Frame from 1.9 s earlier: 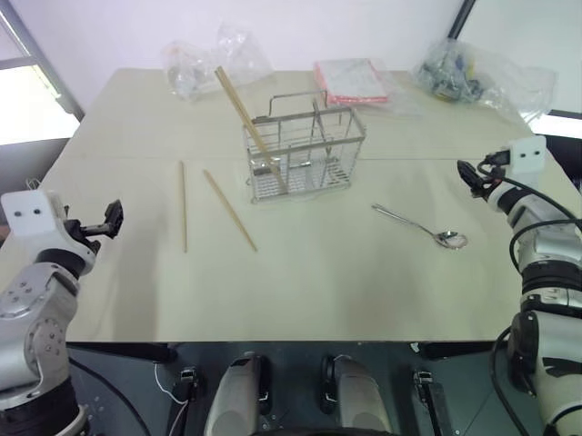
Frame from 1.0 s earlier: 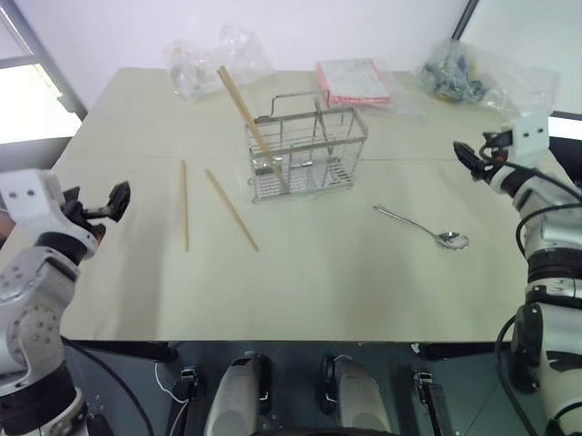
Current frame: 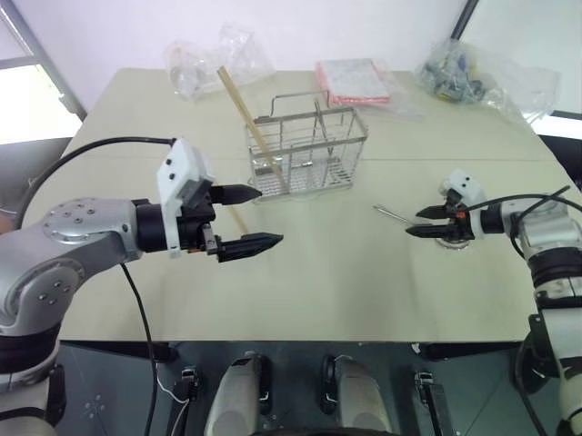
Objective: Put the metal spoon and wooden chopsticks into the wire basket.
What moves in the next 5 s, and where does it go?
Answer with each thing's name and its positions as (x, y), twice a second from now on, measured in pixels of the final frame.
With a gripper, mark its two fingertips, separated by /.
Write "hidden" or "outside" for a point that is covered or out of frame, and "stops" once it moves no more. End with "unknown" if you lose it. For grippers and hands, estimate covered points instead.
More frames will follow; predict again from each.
metal spoon: (422, 226) (424, 223) (385, 142) (346, 61) (344, 81) (339, 110) (335, 138) (342, 137) stops
wooden chopstick: hidden hidden hidden (184, 207) (184, 207) (184, 207) (184, 207) (184, 207) (184, 207) hidden (153, 134)
left gripper: (284, 237)/(263, 193) (285, 236)/(264, 193) (281, 198)/(256, 157) (278, 160)/(247, 122) (250, 147)/(215, 119) (216, 134)/(176, 119) (182, 120)/(137, 118) (177, 164)/(142, 163) (190, 172)/(159, 170) (178, 177)/(166, 176) (151, 114)/(143, 114)
right gripper: (406, 231)/(416, 214) (412, 223)/(416, 219) (376, 141)/(380, 138) (339, 59)/(345, 57) (353, 63)/(362, 58) (368, 71)/(381, 62) (383, 79)/(400, 65) (373, 181)/(380, 157) (368, 195)/(377, 167) (369, 189)/(380, 163) (370, 189)/(382, 163)

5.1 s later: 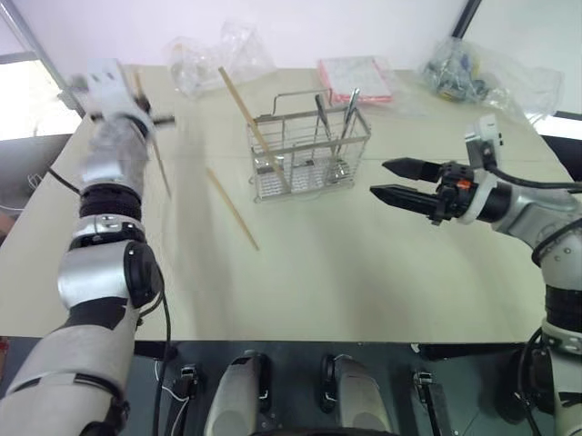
wooden chopstick: (153, 134) (220, 53) (258, 69) (266, 100) (261, 110) (266, 109) (267, 109) (271, 110) (267, 109) (270, 109) (272, 109)
wooden chopstick: (231, 210) (231, 210) (231, 210) (231, 210) (231, 210) (236, 210) (235, 211) (220, 196) (205, 118) (266, 53) (281, 90)
left gripper: (145, 98)/(137, 98) (207, 0)/(199, 0) (257, 11)/(251, 12) (284, 33)/(254, 36) (244, 10)/(198, 10) (200, 137)/(162, 138) (235, 181)/(208, 181) (208, 166)/(201, 166) (189, 76)/(181, 77) (254, 0)/(246, 0) (284, 54)/(276, 54)
right gripper: (370, 189)/(382, 163) (373, 183)/(387, 162) (377, 185)/(393, 165) (381, 179)/(397, 161) (377, 177)/(392, 158) (374, 178)/(386, 158) (374, 177)/(387, 156) (379, 178)/(393, 157) (379, 177)/(395, 156) (380, 173)/(397, 153) (385, 173)/(402, 153)

